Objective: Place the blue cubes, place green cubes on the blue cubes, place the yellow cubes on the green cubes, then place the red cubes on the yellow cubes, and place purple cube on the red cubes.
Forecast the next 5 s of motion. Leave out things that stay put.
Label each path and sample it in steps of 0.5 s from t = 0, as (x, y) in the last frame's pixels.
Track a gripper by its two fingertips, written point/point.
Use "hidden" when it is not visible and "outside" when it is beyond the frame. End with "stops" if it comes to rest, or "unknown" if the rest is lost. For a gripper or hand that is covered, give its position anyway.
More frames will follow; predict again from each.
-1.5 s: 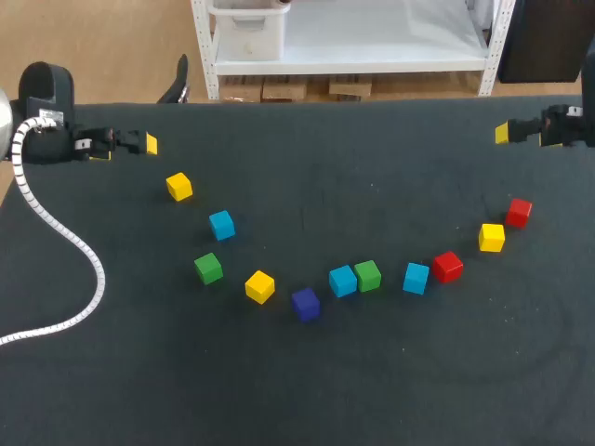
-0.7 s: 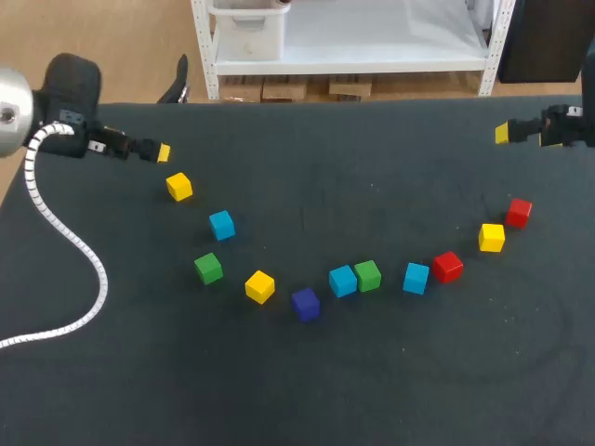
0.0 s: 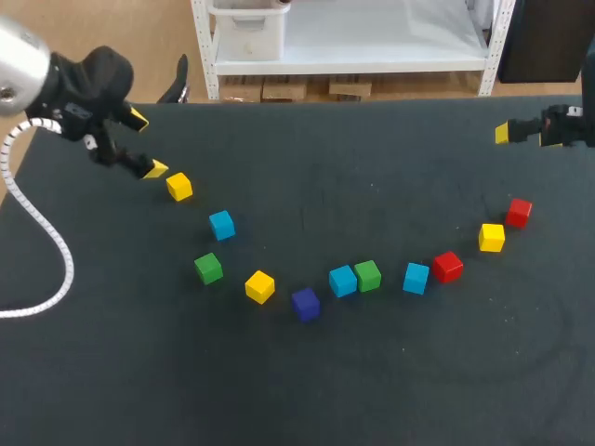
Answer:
robot's left gripper: (143, 127)/(160, 169) (148, 120)/(157, 163) (150, 144)/(137, 193) (154, 143)/(135, 190) stops
robot's right gripper: (500, 139)/(542, 142) (500, 139)/(542, 142) (500, 139)/(542, 142) (500, 139)/(542, 142) (491, 132)/(532, 125) (489, 146)/(517, 116) (503, 153)/(507, 108) (486, 173)/(459, 126) (430, 215)/(390, 170) (392, 249)/(358, 205) (368, 272)/(338, 229)

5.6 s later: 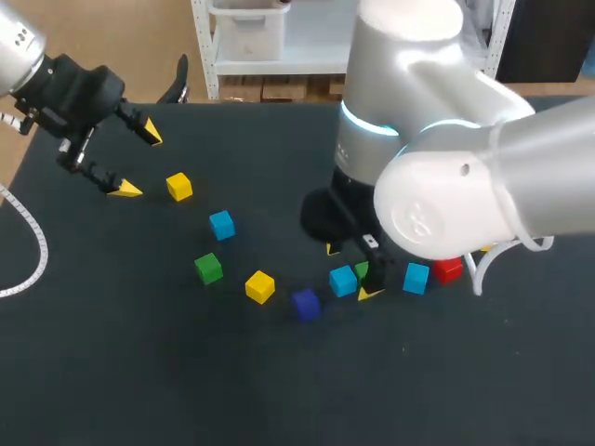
light blue cube: (343, 281) (343, 281) (345, 272) (335, 232) (331, 215) (332, 217) (335, 219) stops
robot's right gripper: (364, 296)/(335, 254) (354, 296)/(334, 267) (351, 283)/(342, 269) (337, 235)/(336, 220) (331, 219)/(329, 204) (334, 223)/(332, 208) (336, 224)/(335, 210) stops

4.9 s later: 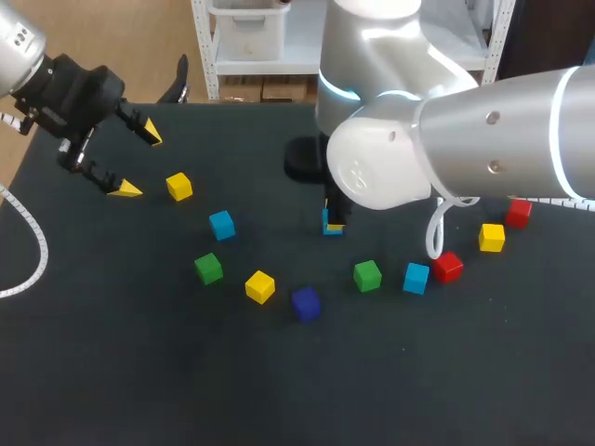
light blue cube: (416, 279) (416, 279) (416, 279) (416, 279) (416, 279) (416, 279) (416, 279) (417, 272) (418, 260) (420, 249) (401, 238)
robot's right gripper: (334, 227)/(332, 214) (333, 227)/(332, 213) (334, 234)/(331, 205) (364, 219)/(360, 180) (403, 238)/(402, 197) (417, 280)/(417, 235) (422, 300)/(422, 254) (423, 304)/(427, 260) (422, 288)/(424, 273) (429, 253)/(427, 238) (411, 227)/(407, 212)

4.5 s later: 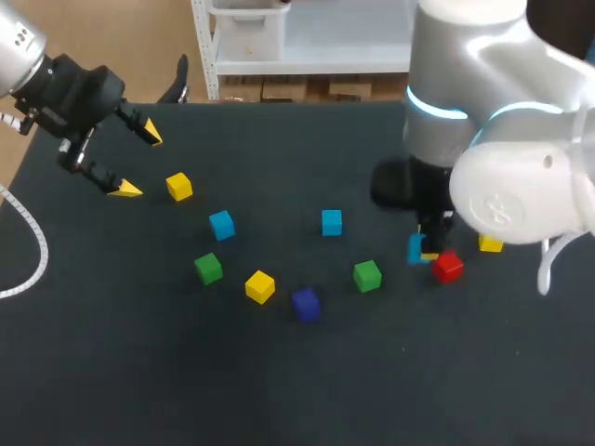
light blue cube: (420, 249) (401, 238) (382, 227) (369, 219) (367, 219) (362, 222) stops
robot's right gripper: (429, 253)/(427, 238) (411, 227)/(407, 212) (388, 231)/(384, 216) (378, 225)/(374, 211) (375, 225)/(371, 211) (369, 229)/(366, 215) (369, 228)/(366, 214) (369, 228)/(366, 214) (370, 227)/(367, 213) (372, 231)/(368, 210) (376, 235)/(369, 195)

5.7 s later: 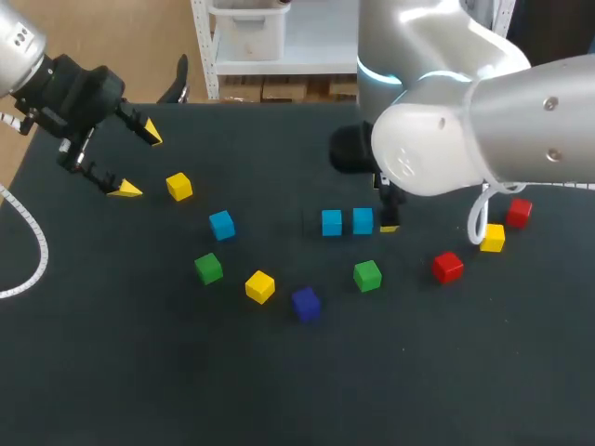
robot's left gripper: (157, 143)/(138, 191) (157, 143)/(138, 191) (157, 143)/(138, 191) (157, 143)/(138, 191) (157, 143)/(138, 191) (175, 157)/(145, 205) (219, 181)/(172, 218) (240, 189)/(190, 219) (244, 188)/(194, 216) stops
robot's right gripper: (388, 229)/(381, 188) (393, 232)/(387, 192) (409, 226)/(406, 185) (460, 218)/(446, 176) (490, 227)/(471, 183) (488, 225)/(469, 182) (488, 225)/(469, 182) (488, 225)/(469, 182) (501, 227)/(484, 184) (515, 224)/(497, 180) (516, 223)/(498, 180)

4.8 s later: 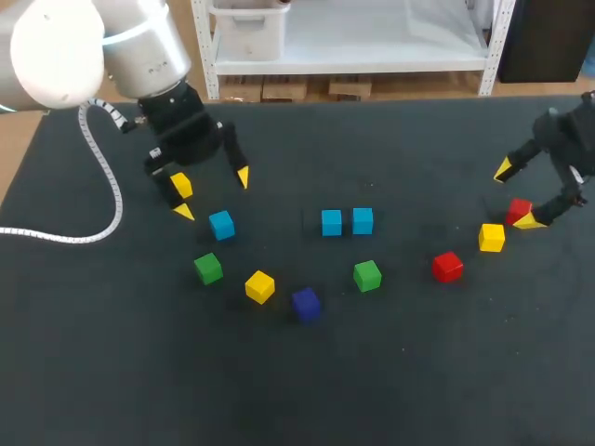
light blue cube: (222, 225) (222, 225) (222, 225) (222, 225) (221, 225) (227, 214) (246, 199) (265, 201) (283, 207) (299, 215) (304, 220)
robot's left gripper: (243, 186)/(194, 214) (243, 202)/(194, 227) (245, 209)/(197, 232) (246, 209)/(198, 232) (230, 218)/(209, 227) (231, 201)/(217, 210) (250, 183)/(243, 196) (264, 190)/(264, 204) (279, 197)/(279, 211) (296, 204)/(296, 217) (303, 210)/(303, 224)

